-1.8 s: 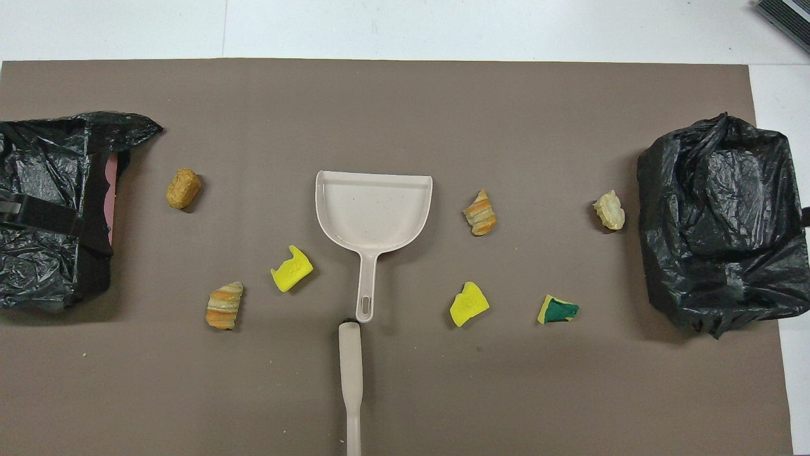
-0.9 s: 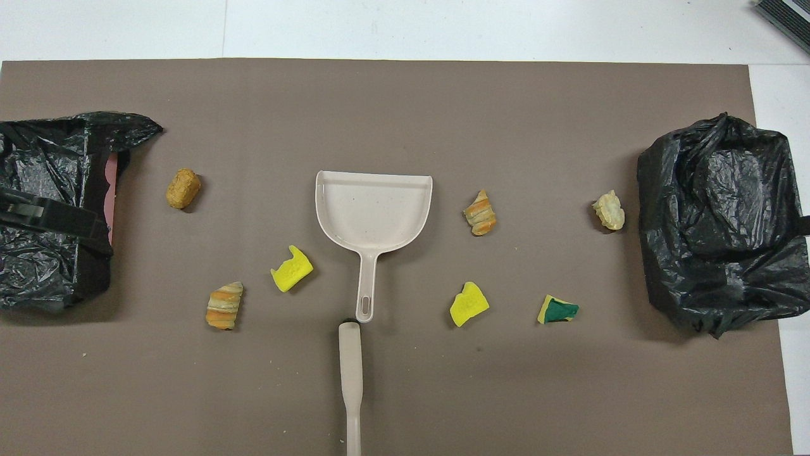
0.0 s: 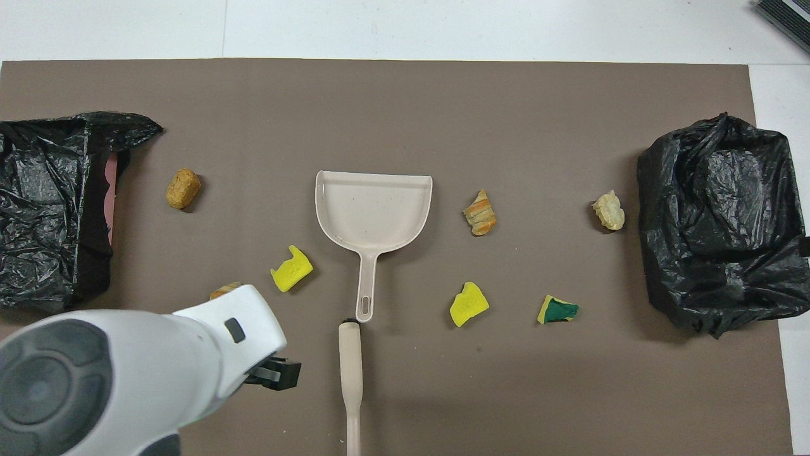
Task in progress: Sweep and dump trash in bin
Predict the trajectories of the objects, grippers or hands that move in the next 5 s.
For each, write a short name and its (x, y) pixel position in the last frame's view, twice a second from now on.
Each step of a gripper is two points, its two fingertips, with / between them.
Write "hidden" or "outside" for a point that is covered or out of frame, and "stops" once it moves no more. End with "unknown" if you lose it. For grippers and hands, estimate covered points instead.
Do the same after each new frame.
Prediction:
beige hand brush: (352, 390) (352, 390) (352, 390) (352, 390) (343, 371) (279, 313) (211, 249) (154, 197) (134, 183) (131, 190) (168, 214)
brown nugget: (184, 189) (184, 189) (184, 189) (184, 189) (184, 189) (184, 189) (184, 189) (184, 189) (184, 189) (184, 189) (207, 194)
robot's left gripper: (277, 362)/(211, 348) (352, 404)/(297, 388) (373, 451)/(324, 443) (364, 454)/(339, 452) (352, 431)/(337, 430) (265, 362)/(249, 359) (188, 292)/(172, 288) (133, 245)/(117, 240) (118, 231)/(103, 227) (117, 239)/(102, 235) (150, 264)/(135, 260)
robot's right gripper: outside/(807, 247) outside/(785, 247) (710, 196)/(641, 203) (548, 182)/(491, 184) (492, 204)/(438, 209) (490, 219)/(436, 225) (419, 253)/(368, 258) (393, 275)/(347, 278) (384, 288)/(368, 290) (408, 273)/(391, 277) (420, 269)/(407, 280)

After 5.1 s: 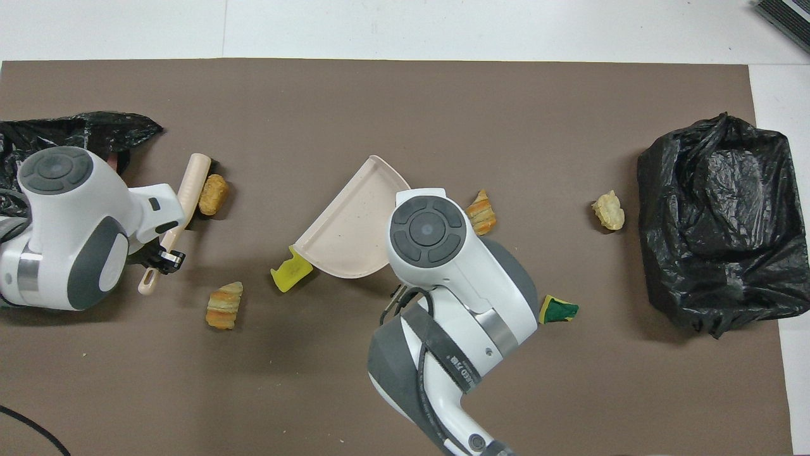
beige dustpan: (362, 233) (400, 252) (417, 268) (420, 279) (408, 278) (404, 270) (402, 265) (391, 272) (379, 283) stops
beige hand brush: (177, 219) (219, 242) (205, 243) (199, 249) (223, 261) (296, 282) (337, 291) (273, 295) (220, 304) (192, 321) (246, 296)
brown nugget: (213, 195) (259, 218) (258, 216) (257, 215) (257, 215) (334, 243) (385, 262) (375, 269) (362, 280) stops
yellow sponge piece: (292, 270) (292, 270) (292, 270) (292, 270) (292, 270) (341, 292) (371, 306) (359, 314) (347, 325) stops
striped bread piece: (224, 305) (224, 305) (224, 305) (224, 305) (224, 305) (224, 305) (224, 305) hidden (224, 305) (233, 300) (272, 276)
robot's left gripper: (162, 266)/(148, 262) (202, 288)/(188, 282) (191, 292)/(175, 289) (191, 300)/(176, 299) (221, 308)/(207, 307) (287, 328)/(273, 323) (331, 345)/(318, 339) (277, 340)/(261, 340) (220, 354)/(203, 359) (203, 377)/(187, 383) (264, 342)/(250, 347)
robot's right gripper: (429, 267)/(418, 279) (468, 254)/(465, 270) (493, 257)/(494, 274) (476, 261)/(478, 277) (474, 264)/(475, 280) (471, 260)/(471, 276) (469, 258)/(469, 273) (463, 259)/(463, 275) (442, 274)/(443, 290) stops

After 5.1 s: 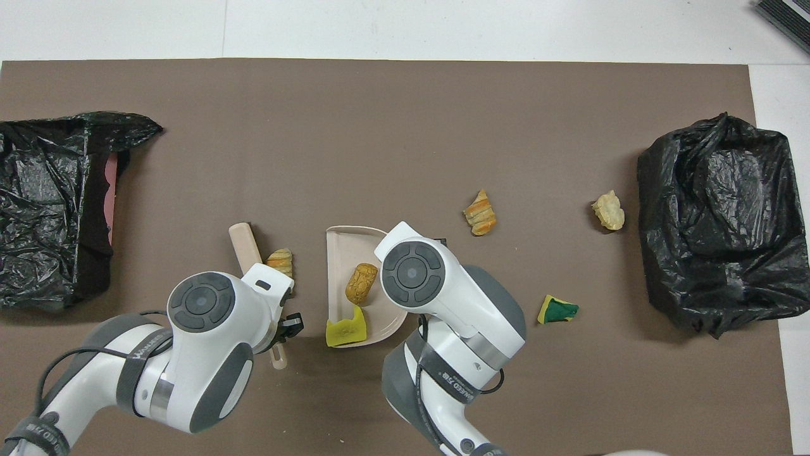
beige dustpan: (376, 286) (392, 271) (402, 266) (420, 260) (420, 246) (495, 205) (619, 190) (744, 198) (792, 188) (800, 184) (793, 188)
beige hand brush: (257, 291) (310, 294) (321, 298) (379, 289) (362, 280) (343, 319) (373, 381) (381, 399) stops
brown nugget: (361, 282) (377, 267) (387, 264) (412, 255) (410, 242) (486, 202) (607, 187) (731, 195) (771, 187) (730, 197) (758, 200)
yellow sponge piece: (347, 328) (361, 312) (371, 307) (404, 297) (396, 284) (472, 248) (595, 235) (719, 243) (764, 234) (738, 231) (763, 234)
striped bread piece: (280, 271) (331, 262) (347, 263) (393, 260) (386, 247) (459, 211) (578, 197) (698, 204) (734, 194) (691, 189) (691, 189)
robot's left gripper: (278, 335)/(264, 340) (323, 342)/(309, 343) (354, 351)/(339, 351) (394, 336)/(379, 337) (351, 332)/(335, 334) (342, 366)/(326, 367) (380, 446)/(364, 446) outside outside outside/(362, 454) (330, 333)/(276, 328)
robot's right gripper: (443, 272)/(444, 288) (461, 260)/(461, 276) (481, 261)/(481, 276) (488, 252)/(487, 267) (496, 230)/(495, 246) (575, 199)/(574, 216) (693, 183)/(694, 200) outside outside outside outside

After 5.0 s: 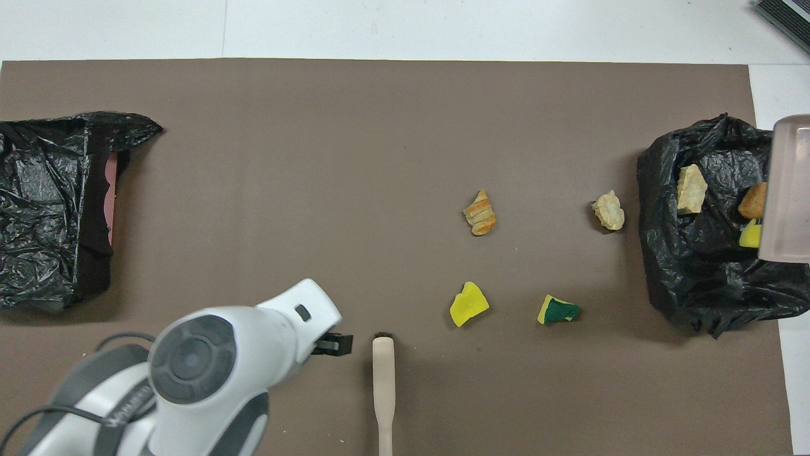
beige dustpan: (797, 189) (743, 182) (658, 157) (588, 155) (437, 184) (396, 176) stops
robot's left gripper: (342, 343)/(289, 338) (235, 248)/(175, 241) (130, 218)/(61, 206) (89, 204)/(18, 191) (86, 204)/(15, 192) (91, 205)/(18, 190) (85, 204)/(11, 190) (91, 205)/(18, 189) (155, 179)/(87, 162) (273, 179)/(216, 166) (369, 202)/(320, 190)
robot's right gripper: outside outside (744, 205)/(732, 221) (581, 234)/(564, 240) (446, 251)/(429, 252) (397, 235)/(380, 234) (414, 235)/(367, 231) (417, 257)/(365, 256) (420, 337)/(367, 339) (421, 385)/(370, 387) (410, 442)/(360, 444)

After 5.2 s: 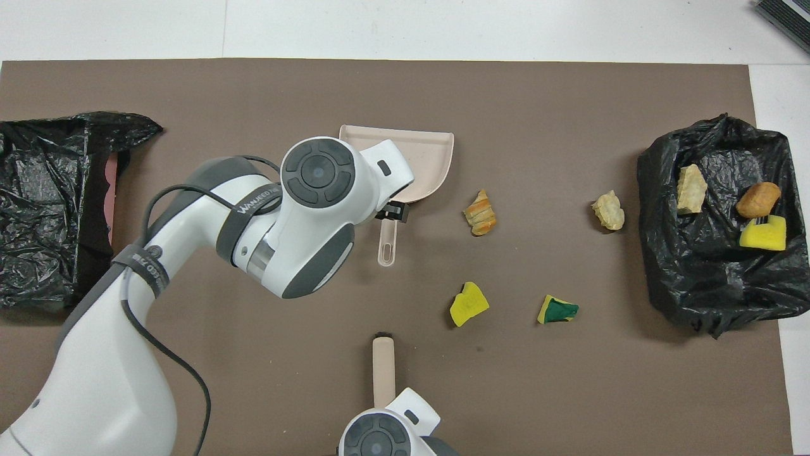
beige dustpan: (395, 176) (393, 176) (386, 177) (376, 188) (368, 204) (365, 227) (366, 238) (365, 242) (362, 244) (358, 246) (355, 246)
beige hand brush: (383, 402) (386, 400) (391, 393) (418, 384) (463, 376) (535, 334) (604, 292) (629, 260) (594, 255) (538, 260) (549, 251)
pale bread chunk: (609, 210) (609, 210) (609, 210) (609, 210) (609, 210) (609, 210) (609, 210) (609, 210) (569, 216) (509, 227) (489, 234)
robot's left gripper: (389, 212)/(341, 201) (408, 222)/(370, 218) (389, 216)/(374, 214) (337, 217)/(324, 208) (326, 230)/(318, 216) (314, 244)/(311, 228) (311, 262)/(307, 240) (305, 268)/(301, 243) (290, 265)/(287, 250) stops
robot's right gripper: (409, 454)/outside outside (396, 439)/(383, 439) (410, 451)/(396, 450) (466, 432)/(451, 430) (539, 372)/(524, 369) (621, 330)/(606, 328) (649, 292)/(634, 292) (629, 283)/(616, 285) (558, 293)/(546, 297) (568, 285)/(554, 289)

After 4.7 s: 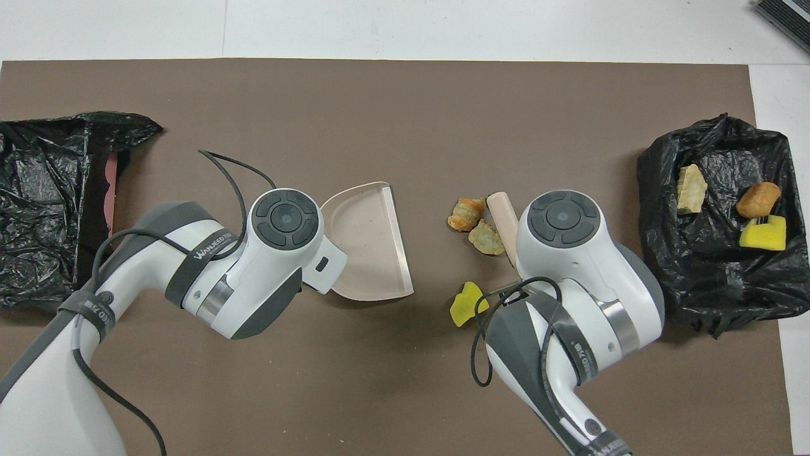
beige hand brush: (520, 262) (563, 245) (600, 229) (588, 233) (531, 248) (491, 260) (475, 262) (411, 281) (435, 290) (512, 302) (588, 317)
striped croissant tip: (466, 214) (467, 214) (467, 214) (467, 214) (467, 214) (446, 220) (431, 222) (407, 217) stops
pale bread chunk: (486, 237) (491, 232) (494, 229) (494, 229) (494, 229) (470, 232) (454, 234) (411, 246) (402, 249) stops
robot's right gripper: (544, 298)/(531, 303) (583, 278)/(569, 282) (618, 263)/(604, 267) (606, 266)/(592, 270) (549, 281)/(537, 285) (508, 292)/(496, 295) (494, 295)/(482, 298) (424, 319)/(411, 321) (431, 333)/(418, 335) (525, 333)/(512, 329) (583, 360)/(569, 353)

